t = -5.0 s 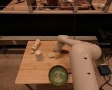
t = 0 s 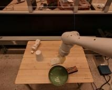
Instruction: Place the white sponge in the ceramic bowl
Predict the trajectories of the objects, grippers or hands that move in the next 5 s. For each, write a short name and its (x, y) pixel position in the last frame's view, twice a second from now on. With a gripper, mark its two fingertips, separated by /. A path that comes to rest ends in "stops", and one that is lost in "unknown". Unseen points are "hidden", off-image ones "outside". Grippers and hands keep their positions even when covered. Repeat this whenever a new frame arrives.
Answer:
white sponge: (56, 61) (56, 62) (56, 63) (56, 64) (56, 65) (56, 66) (56, 67) (57, 67) (57, 68) (57, 69) (57, 70)
robot gripper: (61, 63)/(58, 58) (61, 64)/(59, 59) (61, 65)/(59, 60) (61, 66)/(59, 61) (61, 67)/(59, 62) (61, 68)/(59, 63) (61, 69)/(59, 63) (61, 70)/(59, 64) (61, 71)/(59, 65) (61, 73)/(60, 66) (61, 74)/(60, 67)

